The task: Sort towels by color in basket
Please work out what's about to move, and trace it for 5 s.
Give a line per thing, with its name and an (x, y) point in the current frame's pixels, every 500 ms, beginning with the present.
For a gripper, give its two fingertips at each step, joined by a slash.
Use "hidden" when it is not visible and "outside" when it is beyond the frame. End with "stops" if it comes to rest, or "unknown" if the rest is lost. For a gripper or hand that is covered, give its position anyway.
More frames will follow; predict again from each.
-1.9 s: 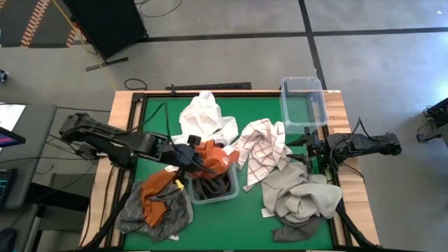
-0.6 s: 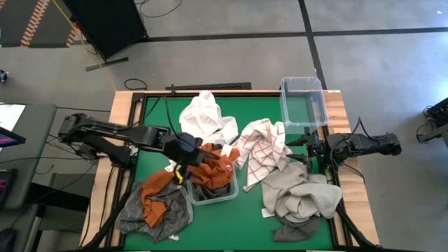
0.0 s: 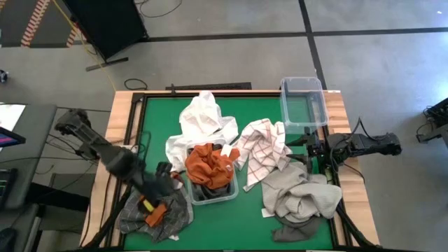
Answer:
robot's left gripper: (173, 189)/(167, 203) (157, 194)/(153, 208) (161, 180)/(159, 194) (165, 170)/(166, 183) (168, 174)/(167, 178) (170, 175)/(170, 176) (171, 175)/(171, 178) (171, 174)/(170, 179) (174, 171)/(173, 179) stops

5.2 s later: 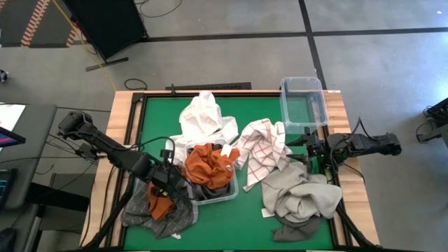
rust orange towel: (164, 193) (169, 183) (181, 166) (199, 147) (205, 149) (206, 160) (210, 165) stops
dark grey checked towel: (160, 209) (161, 201) (162, 194) stops
robot's left gripper: (174, 173)/(174, 176) (172, 163)/(172, 163) (177, 149)/(177, 149) (189, 129)/(189, 129) (194, 134)/(194, 134) (208, 161)/(208, 161) (206, 164)/(206, 165) (205, 163)/(205, 166) (204, 164)/(202, 175) (175, 174)/(173, 185) (165, 183)/(163, 198)

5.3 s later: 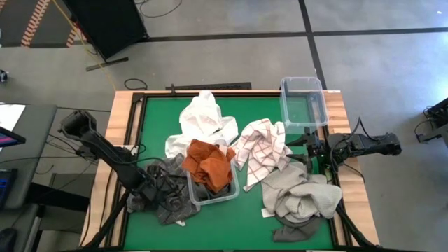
dark grey checked towel: (165, 191) (169, 194) (173, 192) (182, 170) (197, 157) (208, 163) (213, 170) (213, 170) (211, 170) stops
robot's left gripper: (161, 183)/(160, 198) (160, 192)/(160, 193) (167, 185)/(167, 186) (177, 157)/(177, 158) (192, 138)/(192, 139) (215, 150)/(215, 151) (224, 167)/(224, 168) (220, 171)/(220, 172) (219, 171)/(218, 175) (217, 164)/(215, 175) (212, 180)/(208, 190)

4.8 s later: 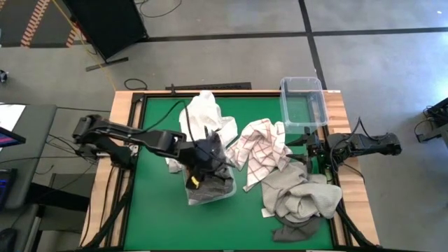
robot's left gripper: (214, 167)/(211, 178) (214, 184)/(209, 194) (213, 173)/(211, 183) (215, 174)/(212, 184) (202, 165)/(199, 177) (177, 156)/(177, 168) (167, 156)/(168, 167) (170, 164)/(171, 174) stops
robot's right gripper: (286, 156)/(286, 146) (286, 156)/(286, 146) (286, 156)/(286, 146) (286, 156)/(286, 146) (286, 156)/(286, 146) (286, 156)/(286, 145) (286, 151)/(286, 139) (291, 140)/(291, 129) (280, 141)/(280, 129) (252, 131)/(255, 120) (262, 140)/(265, 128)

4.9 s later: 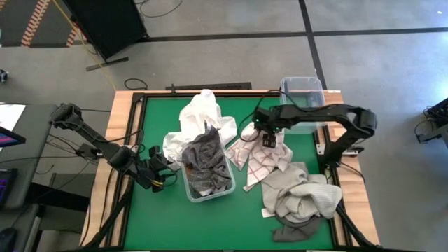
white towel with red checks: (260, 151) (258, 153) (257, 152) (265, 119) (279, 92) (294, 83) (299, 86) (294, 99) (286, 108) (274, 116) (269, 120)
clear plastic bin: (303, 105) (303, 105) (303, 105) (303, 105) (303, 105) (303, 105) (303, 105) (301, 107) (296, 113) (287, 120) (283, 122)
robot's right gripper: (265, 137)/(267, 126) (260, 149)/(262, 137) (256, 143)/(256, 141) (269, 111)/(269, 109) (304, 74)/(306, 73) (317, 72)/(319, 71) (306, 81)/(307, 80) (302, 107)/(304, 106) (286, 120)/(287, 118) (274, 129)/(276, 125) (277, 126)/(282, 117)

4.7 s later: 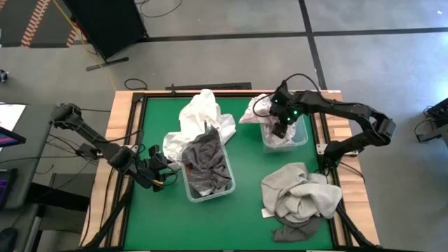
robot's right gripper: (274, 131)/(278, 124) (275, 121)/(281, 112) (259, 121)/(262, 110) (254, 117)/(258, 107) (254, 116)/(256, 110) (265, 107)/(266, 107) (283, 119)/(283, 118) (283, 132)/(283, 131) (278, 128)/(280, 123) (267, 125)/(271, 115) (268, 115)/(270, 111)

